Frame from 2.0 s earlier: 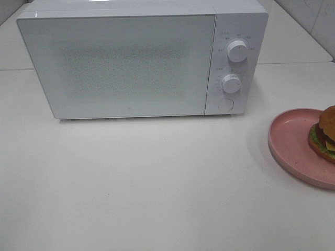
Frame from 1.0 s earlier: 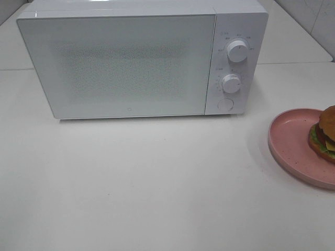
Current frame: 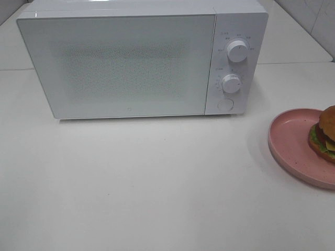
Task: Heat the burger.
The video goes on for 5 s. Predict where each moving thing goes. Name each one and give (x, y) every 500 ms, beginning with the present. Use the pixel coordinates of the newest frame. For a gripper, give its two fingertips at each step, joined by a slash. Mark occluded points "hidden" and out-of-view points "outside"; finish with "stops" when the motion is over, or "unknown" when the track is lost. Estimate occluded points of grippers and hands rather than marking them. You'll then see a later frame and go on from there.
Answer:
black robot gripper: outside outside outside outside outside (250, 76)/(251, 71) (218, 101)/(219, 97) (213, 106)/(215, 102) (210, 108)/(213, 105) (218, 97)/(220, 95) (219, 100)/(220, 98)

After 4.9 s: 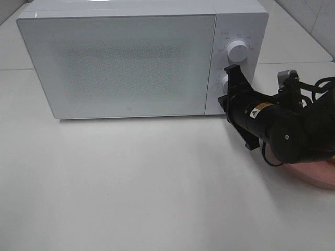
white microwave door: (122, 67) (122, 67) (122, 67) (122, 67) (122, 67) (122, 67) (122, 67) (109, 95) (82, 117) (66, 128) (63, 128)
black robot gripper: (219, 100)/(220, 98) (217, 99)/(219, 98) (220, 104)/(222, 102) (221, 105)/(223, 103) (221, 105)/(223, 104) (221, 105)/(224, 104) (221, 105)/(224, 104) (221, 105)/(223, 103) (216, 100)/(218, 98) (214, 104)/(215, 102) (215, 121)/(216, 117)

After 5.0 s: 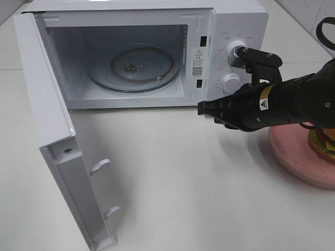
pink plate: (320, 149) (320, 149) (320, 149) (320, 149) (320, 149) (320, 149) (321, 149) (322, 147) (323, 146) (326, 144) (322, 145)
burger: (333, 135) (333, 135) (333, 135) (333, 135) (333, 135) (333, 135) (333, 134) (332, 132) (332, 130) (333, 127) (329, 129)
black robot gripper: (215, 122)/(216, 118) (239, 150)/(254, 147) (244, 158)/(269, 145) (243, 161)/(278, 144) (250, 164)/(285, 145) (256, 166)/(291, 148) (261, 166)/(291, 152) (276, 162)/(285, 155) (278, 163)/(287, 156) (285, 165)/(292, 157) (284, 168)/(292, 160)

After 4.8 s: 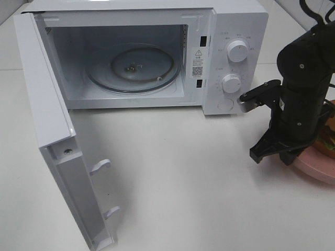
pink plate: (328, 142) (312, 150) (296, 158) (254, 162) (213, 166) (193, 160) (174, 158) (164, 148) (164, 127) (159, 115) (150, 108)
burger: (333, 128) (319, 131) (305, 135) (259, 136) (213, 137) (189, 129) (168, 125) (156, 115) (156, 96) (149, 86) (139, 82)
black robot gripper: (287, 165)/(295, 156) (278, 175)/(286, 167) (269, 186)/(276, 177) (244, 193)/(250, 183) (219, 200)/(223, 189) (207, 195)/(210, 183) (192, 194)/(195, 182) (186, 179)/(189, 167) (191, 148)/(194, 136) (187, 130)/(190, 119) (176, 122)/(179, 112)

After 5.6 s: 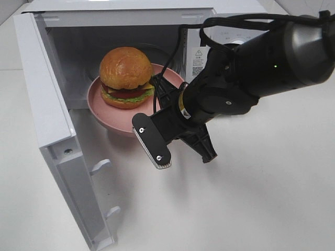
pink plate: (139, 100) (133, 94) (134, 80) (139, 75) (141, 73) (141, 73) (141, 75) (141, 77) stops
burger: (127, 78) (125, 73) (128, 59) (135, 53) (138, 52) (138, 53) (138, 55) (138, 57) stops
black robot gripper: (164, 111)/(167, 102) (155, 105)/(158, 96) (149, 96)/(151, 88) (149, 94)/(150, 86) (139, 99)/(147, 87) (137, 103)/(146, 95) (142, 113)/(157, 104) (148, 125)/(169, 112) (161, 135)/(188, 119) (205, 138)/(233, 124) (280, 140)/(301, 129)

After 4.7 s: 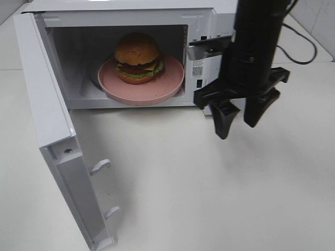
black robot gripper: (223, 139)/(251, 127) (317, 142)/(334, 130) outside outside outside outside outside outside outside outside outside

